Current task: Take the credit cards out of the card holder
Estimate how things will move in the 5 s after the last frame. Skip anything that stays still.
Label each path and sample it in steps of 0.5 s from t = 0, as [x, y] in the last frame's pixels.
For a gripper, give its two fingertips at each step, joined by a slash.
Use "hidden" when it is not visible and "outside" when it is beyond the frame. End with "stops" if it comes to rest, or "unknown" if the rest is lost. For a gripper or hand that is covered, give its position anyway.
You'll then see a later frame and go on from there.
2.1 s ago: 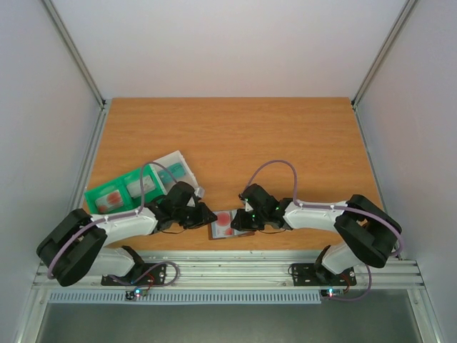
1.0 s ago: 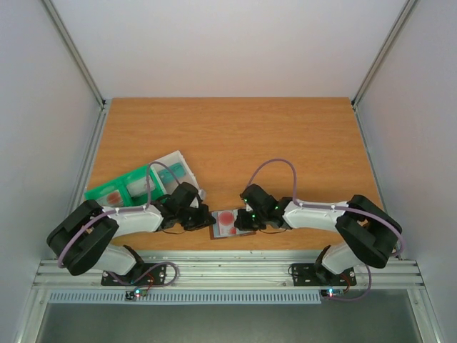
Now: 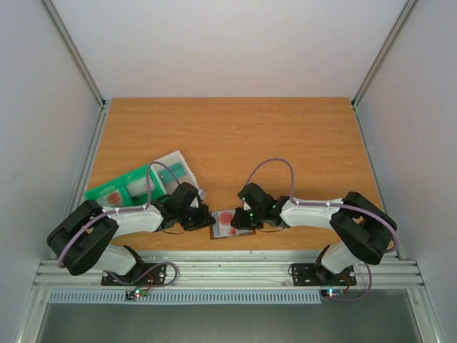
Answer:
white card with red circles: [227, 223] [227, 223] [232, 221] [237, 219] [232, 214] [228, 210] [224, 206] [224, 214] [223, 227] [224, 233] [224, 236]
robot's left gripper: [215, 222]/[215, 222] [215, 222]/[215, 222] [215, 222]/[215, 222] [211, 221]/[217, 219] [208, 217]/[221, 213] [212, 214]/[221, 208] [219, 204]/[219, 204] [221, 205]/[221, 205] [221, 222]/[221, 222] [223, 227]/[223, 227] [224, 228]/[224, 228]
robot's right gripper: [230, 223]/[233, 222] [232, 222]/[232, 222] [238, 220]/[238, 220] [240, 219]/[240, 219] [239, 216]/[239, 216] [234, 209]/[234, 209] [230, 208]/[230, 208] [235, 215]/[238, 212] [240, 220]/[245, 210] [232, 229]/[236, 219] [231, 230]/[233, 222]

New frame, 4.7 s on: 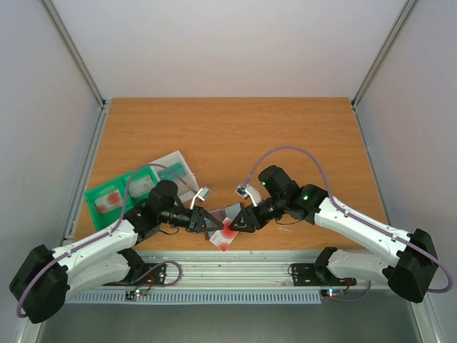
white card with red circles: [224, 234] [224, 237] [223, 237] [219, 226] [210, 200] [205, 182] [204, 182] [199, 184] [184, 186] [162, 186] [129, 187]
robot's left gripper: [224, 227]/[224, 227] [223, 230]/[223, 230] [222, 230]/[222, 230] [214, 215]/[219, 217] [193, 197]/[201, 197] [194, 195]/[198, 193] [197, 191]/[197, 191] [196, 194]/[196, 194] [184, 196]/[184, 196] [161, 188]/[161, 188] [130, 188]/[130, 188]
robot's right gripper: [231, 230]/[234, 221] [230, 229]/[232, 224] [229, 228]/[229, 225] [228, 223]/[228, 223] [221, 196]/[221, 196] [215, 178]/[215, 178] [215, 180]/[215, 180] [215, 186]/[219, 183] [224, 197]/[233, 187] [228, 203]/[239, 191] [233, 206]/[244, 194]

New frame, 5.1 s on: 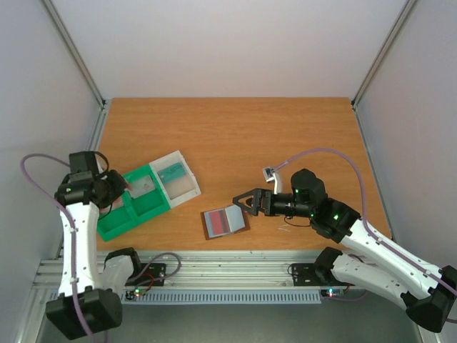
white card with red circles: [119, 188] [108, 196] [109, 196] [109, 198] [109, 200] [109, 200] [109, 201] [109, 201] [109, 202] [109, 202] hidden
robot's left gripper: [122, 186]/[122, 186] [108, 190]/[108, 190] [108, 187]/[108, 187] [105, 190]/[105, 190] [111, 192]/[111, 192] [112, 190]/[112, 190] [109, 194]/[111, 192] [99, 194]/[107, 188] [82, 190]/[104, 171] [117, 185]/[133, 167] [143, 187]/[157, 175]
robot's right gripper: [233, 207]/[245, 195] [232, 206]/[245, 193] [234, 209]/[247, 195] [235, 208]/[248, 191] [235, 207]/[249, 189] [235, 203]/[249, 186] [231, 200]/[245, 185] [232, 199]/[244, 184] [235, 198]/[248, 184] [235, 197]/[253, 185] [240, 203]/[249, 198]

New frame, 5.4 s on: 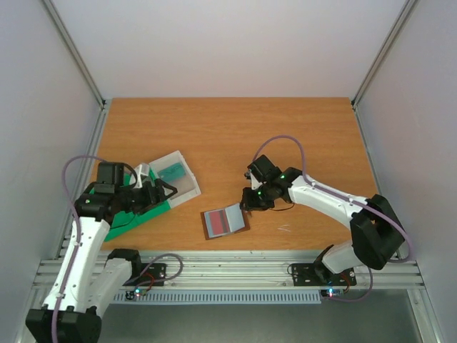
robot's left gripper: [163, 199]/[177, 191] [183, 213]/[200, 209] [194, 214]/[211, 211] [195, 219]/[211, 215] [196, 218]/[211, 213] [197, 219]/[211, 214] [200, 220]/[213, 215] [204, 219]/[216, 213] [208, 217]/[219, 210] stops
robot's right gripper: [240, 206]/[244, 204] [241, 219]/[243, 218] [239, 227]/[239, 227] [242, 224]/[245, 223] [230, 221]/[233, 219] [225, 218]/[230, 216] [227, 225]/[229, 224] [229, 228]/[229, 228] [228, 228]/[229, 228] [227, 229]/[228, 228] [224, 228]/[224, 227]

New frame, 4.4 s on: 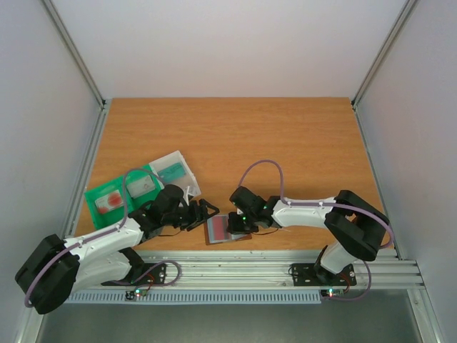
robot's left gripper: [207, 218]/[219, 212] [208, 219]/[220, 212] [207, 221]/[220, 215] [206, 223]/[219, 216] [209, 223]/[222, 217] [213, 222]/[226, 216] [219, 220]/[231, 214] [213, 218]/[226, 212] [211, 220]/[225, 214] [210, 223]/[225, 217] [213, 223]/[227, 217]

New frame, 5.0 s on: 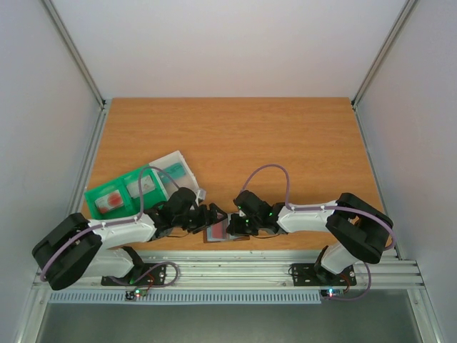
robot's left gripper: [213, 223]/[228, 217] [217, 223]/[231, 217] [222, 224]/[236, 219] [221, 223]/[230, 220] [211, 222]/[224, 218] [212, 221]/[226, 217] [212, 222]/[227, 217] [211, 223]/[227, 219] [212, 223]/[228, 219] [217, 222]/[232, 217] [225, 220]/[233, 217]

